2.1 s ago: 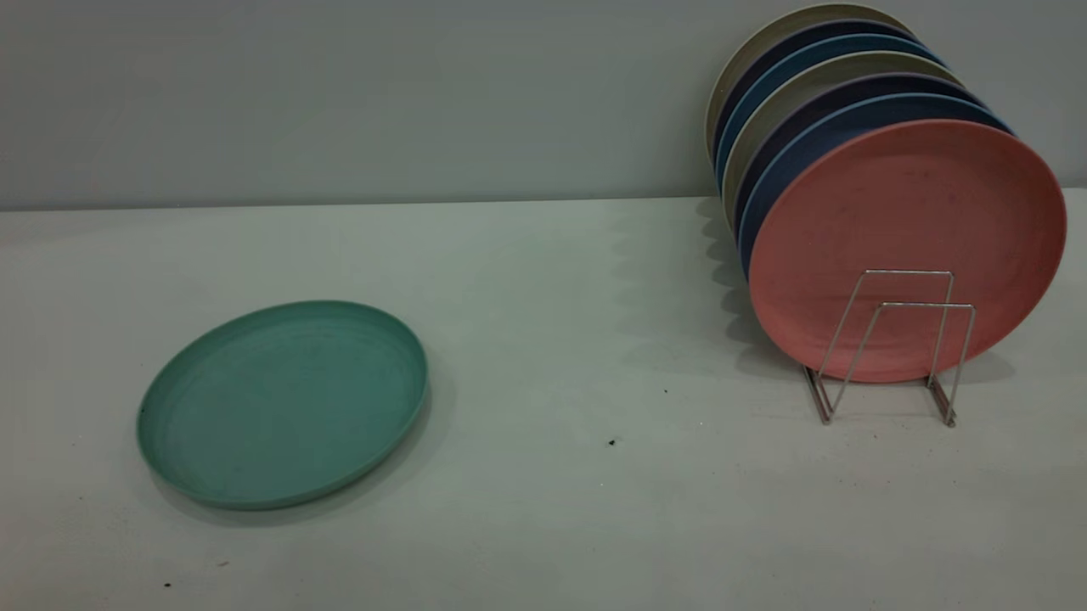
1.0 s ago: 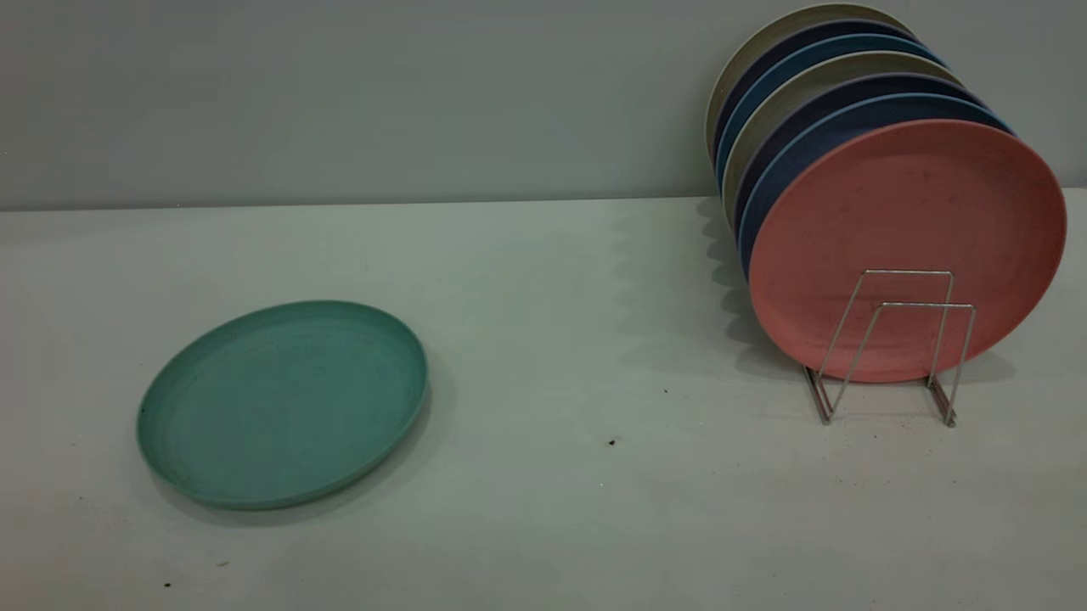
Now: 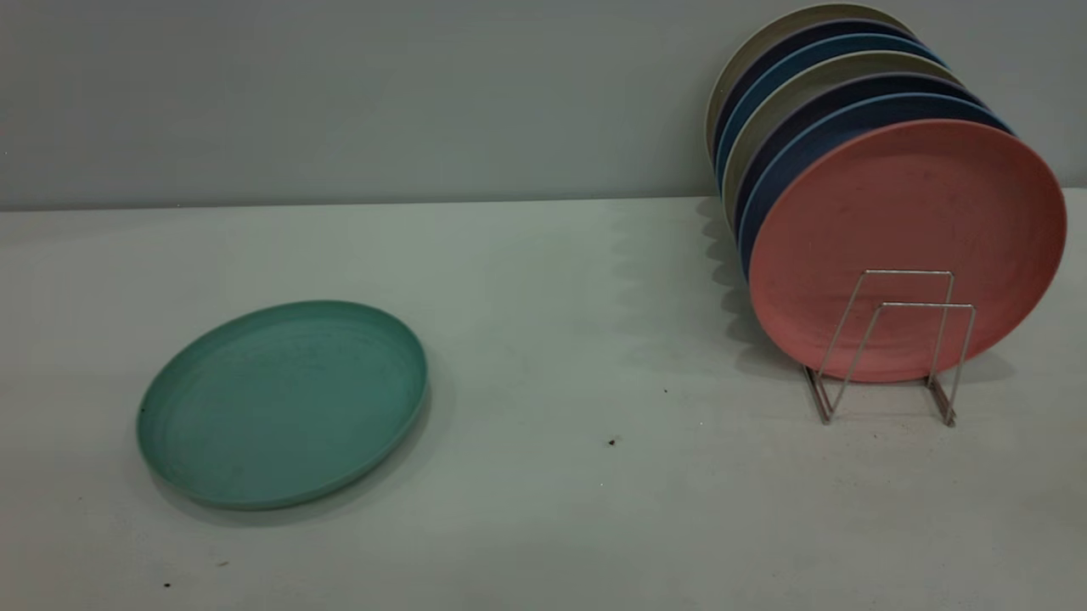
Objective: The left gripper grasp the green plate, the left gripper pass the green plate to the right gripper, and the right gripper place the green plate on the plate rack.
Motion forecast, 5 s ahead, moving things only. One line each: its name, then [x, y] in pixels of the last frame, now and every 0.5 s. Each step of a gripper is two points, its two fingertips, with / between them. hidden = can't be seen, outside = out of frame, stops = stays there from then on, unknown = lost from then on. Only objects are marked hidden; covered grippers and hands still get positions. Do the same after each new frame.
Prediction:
green plate: [282, 404] [282, 404] [282, 404] [288, 403] [299, 385] [304, 340] [309, 296] [371, 280] [534, 311] [654, 277] [752, 298]
robot's left gripper: outside [150, 142]/[202, 109] [139, 329]/[176, 292] [82, 414]/[123, 383] [152, 434]/[194, 409] [180, 448]/[199, 436] [142, 353]/[144, 353] [241, 260]/[242, 259] [403, 285]/[405, 284] [508, 256]/[510, 255] [381, 242]/[411, 190]
robot's right gripper: outside outside outside outside outside outside outside [827, 266]/[882, 288] [757, 274]/[801, 304] [762, 277]/[790, 300] [775, 289]/[781, 293]

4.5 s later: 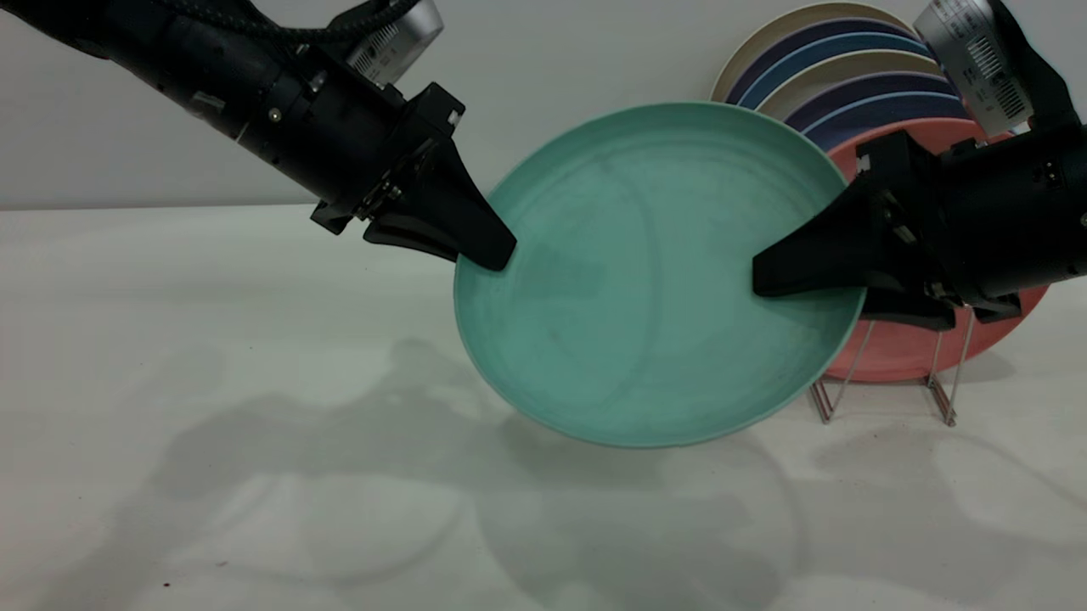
green plate: [659, 275] [756, 299] [853, 323] [901, 275] [934, 203] [936, 225] [922, 282] stops
robot's left gripper: [508, 255]/[510, 254] [373, 242]/[403, 186] [90, 347]/[148, 318] outside/[22, 373] outside/[21, 372] outside/[23, 372] outside outside outside outside outside
robot's right gripper: [764, 278]/[789, 299] [776, 290]/[782, 293] [898, 275]/[902, 269] [1013, 49]/[1014, 40] [1012, 21]/[1012, 12] [982, 110]/[981, 100] [976, 139]/[987, 75] outside outside outside outside

